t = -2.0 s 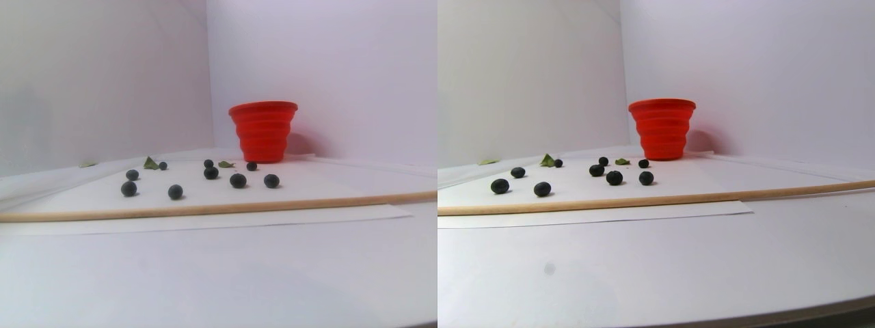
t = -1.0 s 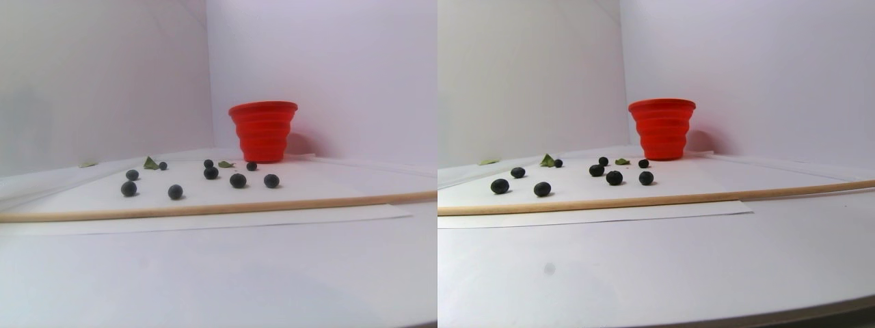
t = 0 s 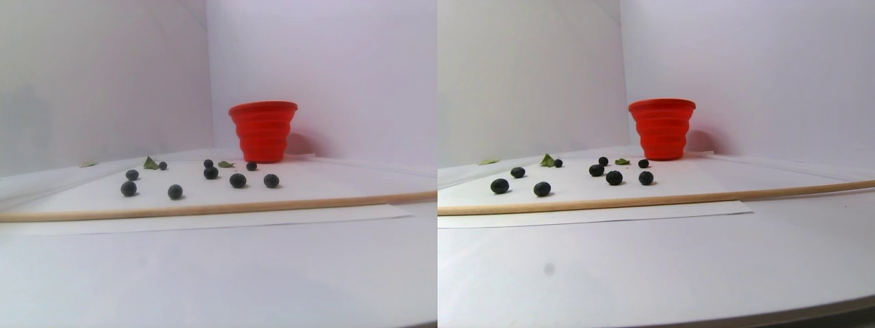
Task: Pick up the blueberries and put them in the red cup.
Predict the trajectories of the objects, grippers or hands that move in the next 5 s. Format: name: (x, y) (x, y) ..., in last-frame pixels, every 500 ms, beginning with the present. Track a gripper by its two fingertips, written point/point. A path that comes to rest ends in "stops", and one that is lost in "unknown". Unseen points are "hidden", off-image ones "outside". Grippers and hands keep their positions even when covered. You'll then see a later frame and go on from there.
black gripper with pink fingertips: outside outside outside outside (168, 17)/(203, 17) (150, 56)/(188, 57) (147, 84)/(186, 85) (151, 113)/(188, 112) (156, 137)/(192, 133) (152, 161)/(187, 155) (150, 179)/(185, 173)

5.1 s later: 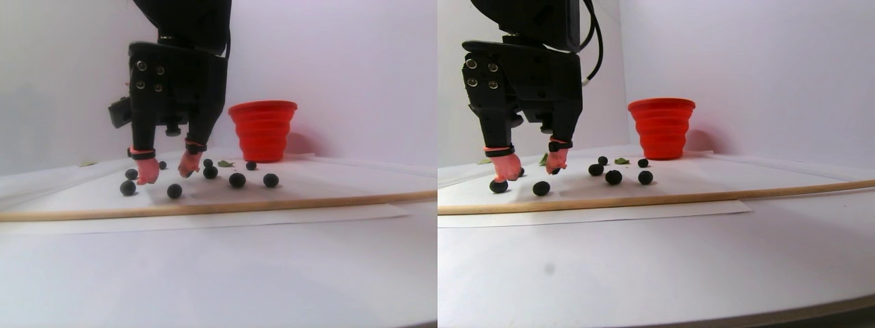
dark blueberry: (175, 191) (175, 191) (175, 191) (175, 191) (175, 191) (174, 191) (171, 191) (177, 175) (187, 149) (201, 126) (215, 105)
black gripper with pink fingertips: (150, 182)/(186, 175) (153, 190)/(187, 182) (155, 197)/(190, 190) (156, 198)/(189, 191) (156, 198)/(189, 191) (156, 198)/(188, 191) (157, 197)/(184, 191) (165, 180)/(189, 175) (176, 153)/(198, 150) (190, 130)/(212, 127) (205, 109)/(226, 106)

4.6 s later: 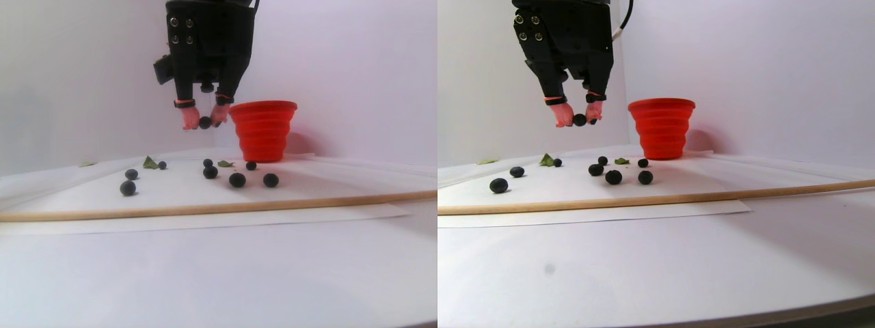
dark blueberry: (204, 122) (218, 101) (232, 81) (245, 73) (253, 77) hidden hidden hidden hidden hidden hidden
black gripper with pink fingertips: (193, 126)/(215, 123) (208, 105)/(228, 102) (223, 83)/(242, 81) (236, 77)/(253, 74) (245, 79)/(262, 77) (246, 83)/(266, 80) (248, 87)/(269, 83) (243, 88)/(265, 84) (229, 87)/(252, 84) (215, 86)/(238, 83) (203, 93)/(228, 91)

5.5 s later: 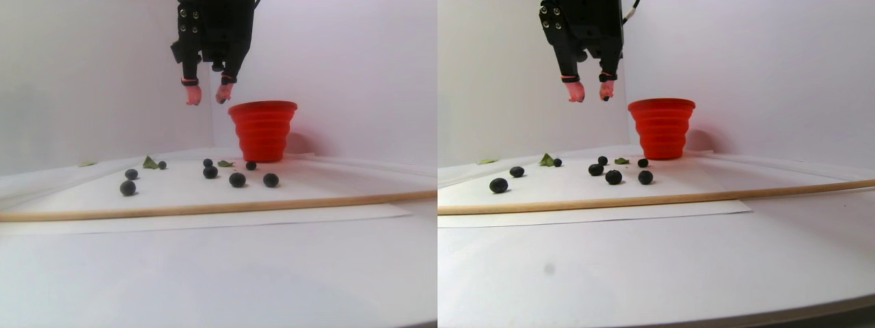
black gripper with pink fingertips: (194, 102)/(221, 101) (194, 116)/(221, 114) (194, 130)/(221, 128) (194, 143)/(221, 141) (198, 157)/(228, 154) (194, 164)/(226, 161) (196, 169)/(224, 165) stops

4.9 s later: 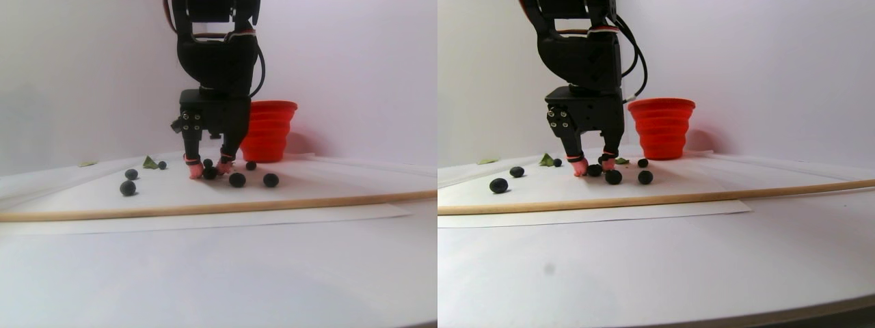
dark blueberry: (211, 172) (208, 159) (207, 136) (210, 118) (216, 108) (228, 91) (241, 74) (251, 75) (258, 82) hidden hidden
black gripper with pink fingertips: (197, 176)/(221, 172) (196, 163)/(219, 159) (196, 140)/(218, 136) (199, 122)/(221, 118) (205, 113)/(227, 108) (217, 95)/(238, 91) (230, 78)/(250, 74) (242, 79)/(261, 75) (248, 86)/(268, 82) (246, 88)/(268, 83) (245, 81)/(268, 77)

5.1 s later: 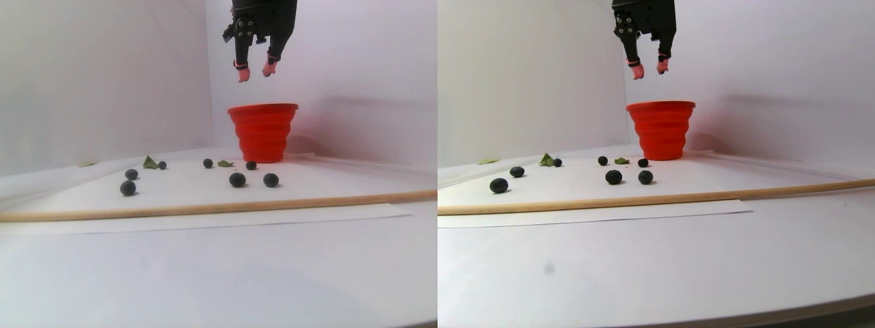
black gripper with pink fingertips: (245, 79)/(268, 75) (239, 75)/(264, 71) (232, 80)/(259, 76) (229, 92)/(258, 89) (225, 105)/(256, 102) (221, 115)/(254, 113) (221, 128)/(254, 125) (221, 145)/(255, 143) (221, 160)/(256, 157) (220, 172)/(256, 170) (219, 178)/(254, 176)

